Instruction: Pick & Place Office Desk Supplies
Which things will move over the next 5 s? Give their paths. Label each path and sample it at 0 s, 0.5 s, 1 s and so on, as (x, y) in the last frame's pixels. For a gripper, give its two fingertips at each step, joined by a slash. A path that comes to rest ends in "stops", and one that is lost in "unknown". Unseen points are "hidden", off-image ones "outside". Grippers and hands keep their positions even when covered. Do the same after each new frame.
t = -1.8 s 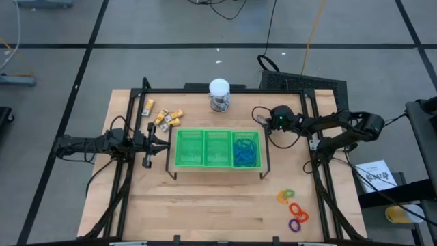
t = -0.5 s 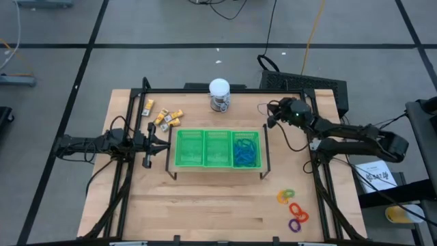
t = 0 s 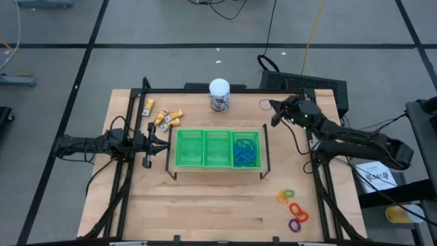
blue rubber band: (266, 105) (261, 111) (255, 117) (249, 133) (244, 148) (244, 153) stops
robot's right gripper: (271, 100)/(271, 100) (268, 101)/(268, 101) (262, 108)/(262, 108) (254, 125)/(254, 125) (249, 142)/(249, 142) (250, 147)/(250, 147) (253, 146)/(253, 145) stops

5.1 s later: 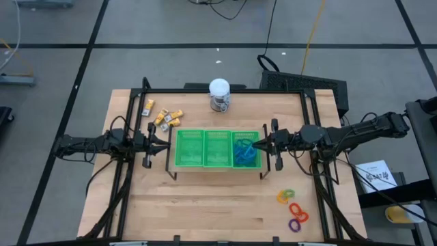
yellow spiral hair tie: (283, 197) (283, 197) (283, 197) (283, 197) (283, 197) (283, 197) (282, 197) (283, 197) (286, 197) (289, 197) (293, 197)
robot's right gripper: (254, 144)/(254, 144) (254, 144)/(254, 143) (254, 146)/(254, 141) (262, 170)/(258, 162) (277, 196)/(273, 189) (286, 194)/(285, 187) (288, 196)/(286, 188) (288, 195)/(286, 188) (291, 195)/(290, 188) (297, 193)/(296, 185) (299, 195)/(298, 187)

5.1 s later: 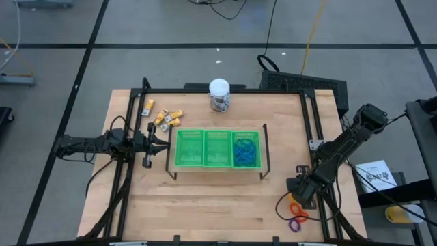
yellow spiral hair tie: (294, 197) (293, 197) (292, 198) (286, 196) (279, 194) (282, 198) (282, 199) (270, 199) (262, 203) (258, 204) (260, 207)
robot's right gripper: (301, 195)/(299, 188) (301, 197)/(300, 190) (306, 198)/(305, 190) (291, 197)/(289, 190) (284, 192)/(284, 185) (290, 195)/(290, 188) (291, 197)/(292, 190) (276, 196)/(274, 189) (270, 202)/(267, 195) (264, 202)/(260, 195) (267, 204)/(261, 198)

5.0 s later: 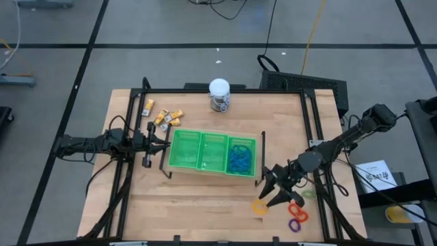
blue rubber band: (240, 161) (240, 161) (240, 161) (240, 161) (240, 161) (239, 160) (239, 157) (238, 159) (235, 163) (238, 158) (240, 152)
yellow spiral hair tie: (260, 207) (232, 182) (211, 180) stops
wooden shelf with black legs: (214, 154) (214, 154) (214, 154) (214, 154) (214, 154) (213, 154) (213, 152) (210, 152) (205, 155) (205, 151) (206, 148)
green plastic basket: (185, 148) (185, 148) (185, 148) (185, 148) (185, 148) (185, 148) (184, 147) (183, 147) (181, 147) (173, 144) (172, 142)
green plastic basket: (213, 152) (213, 152) (213, 152) (213, 152) (213, 152) (213, 152) (212, 150) (211, 151) (208, 153) (203, 145) (203, 140)
green basket of blue rubber bands: (241, 156) (241, 156) (241, 156) (241, 156) (241, 156) (241, 155) (240, 152) (239, 154) (237, 159) (239, 153) (240, 147)
robot's right gripper: (267, 204)/(261, 198) (240, 174)/(236, 166) (225, 156)/(222, 147) (264, 195)/(258, 187) (264, 204)/(261, 199) (257, 187)/(257, 186) (255, 176)/(255, 176) (249, 189)/(249, 189) (235, 193)/(235, 193) (240, 181)/(240, 181) (247, 174)/(247, 174)

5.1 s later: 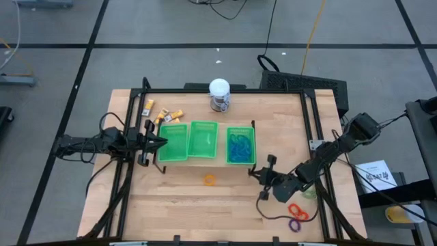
blue rubber band: (240, 150) (240, 150) (240, 150) (240, 150) (240, 149) (249, 145) (257, 140) stops
wooden shelf with black legs: (206, 147) (206, 146) (206, 146) (206, 146) (206, 146) (213, 143) (222, 139) stops
green plastic basket: (173, 142) (173, 142) (173, 142) (173, 142) (173, 142) (182, 140) (190, 135) stops
green plastic basket: (203, 139) (203, 139) (203, 139) (203, 139) (203, 139) (211, 136) (220, 131) stops
green basket of blue rubber bands: (240, 146) (240, 145) (240, 144) (240, 144) (240, 144) (249, 140) (257, 136) stops
robot's right gripper: (250, 171)/(250, 171) (259, 171)/(260, 170) (253, 174)/(254, 163) (249, 171)/(249, 166) (249, 168)/(249, 168) (256, 165)/(256, 165) (265, 159)/(265, 159) (266, 158)/(266, 157) (263, 166)/(264, 156) (268, 168)/(269, 158) (268, 194)/(265, 187)

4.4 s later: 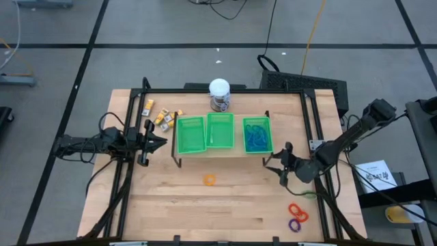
yellow spiral hair tie: (210, 180) (210, 180) (210, 180) (210, 180) (210, 180) (211, 182) (214, 183) (217, 155) (219, 136) stops
robot's right gripper: (266, 165)/(268, 156) (271, 192)/(269, 185) (245, 203)/(243, 194) (217, 193)/(215, 183) (212, 188)/(210, 180) (215, 187)/(214, 182) (216, 189)/(216, 188) (218, 162)/(218, 161) (222, 130)/(223, 127) (239, 144)/(240, 134) (286, 166)/(287, 157)

